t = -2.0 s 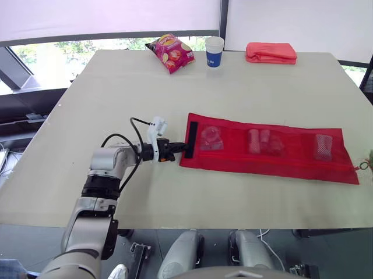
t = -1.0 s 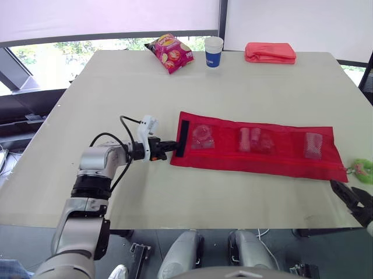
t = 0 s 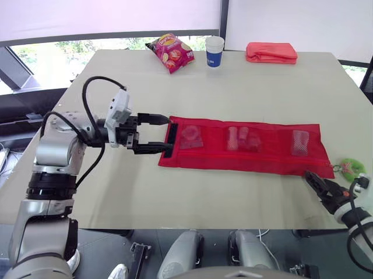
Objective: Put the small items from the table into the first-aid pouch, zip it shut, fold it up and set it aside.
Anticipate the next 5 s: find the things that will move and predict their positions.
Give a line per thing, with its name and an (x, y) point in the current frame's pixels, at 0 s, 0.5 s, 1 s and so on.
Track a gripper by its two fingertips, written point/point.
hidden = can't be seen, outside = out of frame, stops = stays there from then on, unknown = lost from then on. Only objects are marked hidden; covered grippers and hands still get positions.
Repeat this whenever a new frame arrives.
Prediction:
red first-aid pouch: (245, 146) (244, 146) (243, 146) (239, 145) (255, 142) (231, 143) stops
green plush zipper charm: (353, 171) (350, 170) (347, 170) (340, 168) (345, 139) (272, 137) (247, 152) (240, 151) (234, 151) (227, 163) (220, 177)
left gripper: (173, 146)/(170, 120) (187, 153)/(189, 121) (201, 159)/(208, 122) (201, 163)/(209, 125) (200, 159)/(206, 123) (203, 157)/(210, 120) (206, 155)/(211, 119) (202, 156)/(208, 120) stops
right gripper: (306, 171)/(305, 175) (309, 169)/(309, 173) (312, 167)/(312, 171) (314, 168)/(315, 172) (333, 142)/(334, 147) (258, 146)/(260, 149) (242, 166)/(241, 172) (254, 146)/(245, 162) (253, 139)/(238, 159) (238, 149)/(226, 169) (239, 150)/(234, 172)

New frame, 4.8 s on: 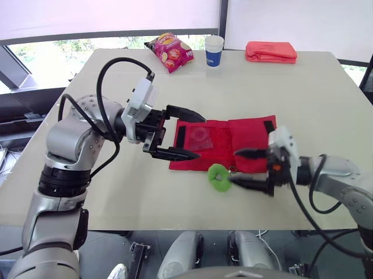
red first-aid pouch: (229, 145) (229, 146) (229, 146) (228, 146) (225, 145) (223, 146) (226, 146) (230, 146) (234, 147) (232, 146) (222, 143)
green plush zipper charm: (220, 177) (220, 177) (220, 177) (220, 177) (221, 177) (221, 178) (223, 178) (226, 178) (229, 178) (229, 179) (226, 179)
left gripper: (200, 156)/(206, 120) (200, 157)/(206, 121) (200, 158)/(205, 122) (200, 158)/(205, 122) (203, 156)/(204, 122) (202, 157)/(204, 123) (183, 148)/(173, 126) (179, 155)/(161, 145) (180, 156)/(166, 153) (175, 153)/(170, 153) (165, 142)/(161, 142)
right gripper: (234, 153)/(228, 179) (246, 145)/(243, 162) (259, 137)/(258, 145) (265, 133)/(266, 135) (260, 134)/(261, 137) (252, 135)/(254, 138) (254, 140)/(255, 142) (293, 128)/(284, 146) (310, 120)/(295, 150) (307, 118)/(290, 149) (302, 120)/(286, 151)

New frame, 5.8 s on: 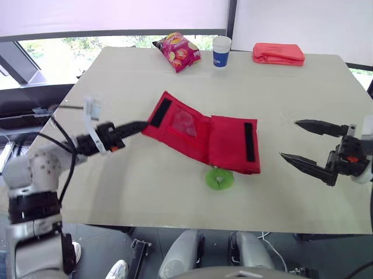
red first-aid pouch: (205, 137) (212, 138) (220, 139) (223, 138) (223, 138) (226, 141) (230, 143) (234, 146) (235, 146) (232, 144) (230, 143)
green plush zipper charm: (220, 178) (219, 181) (219, 184) (218, 185) (217, 184) (218, 185) (220, 186) stops
left gripper: (149, 123)/(147, 125) (177, 123)/(176, 125) (205, 124)/(204, 126) (228, 128)/(227, 130) (244, 136)/(243, 138) (250, 144)/(249, 146) (254, 148)/(252, 150) (257, 152)/(256, 154) (249, 154)/(246, 149) (232, 153)/(228, 138) (216, 153)/(211, 127)
right gripper: (294, 122)/(279, 153) (270, 132)/(261, 152) (246, 143)/(244, 150) (233, 151)/(234, 154) (231, 158)/(231, 160) (239, 159)/(240, 162) (258, 153)/(258, 156) (276, 148)/(276, 150) (275, 145)/(275, 147) (261, 144)/(261, 146) (247, 143)/(247, 146)

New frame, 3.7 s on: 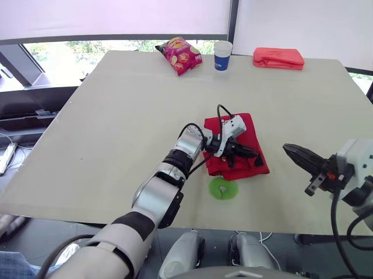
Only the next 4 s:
red first-aid pouch: (236, 146) (234, 145) (231, 144) (229, 142) (228, 143) (228, 143) (226, 142) (239, 132) (291, 97)
green plush zipper charm: (223, 188) (222, 187) (222, 186) (221, 185) (220, 185) (221, 182) (219, 184) (225, 171) (247, 120)
left gripper: (258, 154)/(257, 156) (242, 153)/(239, 145) (226, 153)/(221, 134) (210, 152)/(203, 123) (200, 145)/(189, 117) (195, 144)/(183, 115) (180, 143)/(171, 113) (180, 145)/(172, 113) (187, 141)/(178, 109)
right gripper: (283, 145)/(284, 148) (269, 144)/(270, 147) (255, 143)/(256, 146) (241, 142)/(242, 145) (229, 113)/(230, 116) (233, 121)/(236, 121) (241, 136)/(250, 129) (246, 131)/(251, 132) (299, 100)/(303, 101)

